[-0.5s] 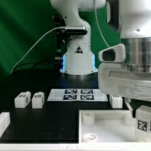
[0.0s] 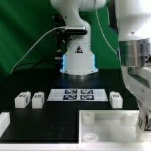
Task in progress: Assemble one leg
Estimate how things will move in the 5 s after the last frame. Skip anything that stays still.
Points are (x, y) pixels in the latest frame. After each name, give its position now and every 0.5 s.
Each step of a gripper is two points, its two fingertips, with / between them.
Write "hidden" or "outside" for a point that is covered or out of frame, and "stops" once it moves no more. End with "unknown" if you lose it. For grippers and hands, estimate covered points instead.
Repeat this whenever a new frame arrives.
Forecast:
white table leg: (146, 125) (146, 125) (146, 125) (146, 125) (145, 125) (146, 125) (145, 125) (145, 125) (145, 125) (142, 125) (133, 123)
white square tabletop: (116, 128) (116, 128) (116, 128) (116, 128) (116, 128) (116, 128) (115, 128) (115, 128) (115, 128) (114, 127) (107, 124)
gripper: (146, 118)/outside (141, 116)/outside (133, 119)/outside (133, 120)/outside (137, 119)/outside (140, 116)/(143, 122) (139, 114)/(144, 125) (129, 112)/outside (129, 117)/outside (136, 117)/outside (128, 115)/(141, 120)

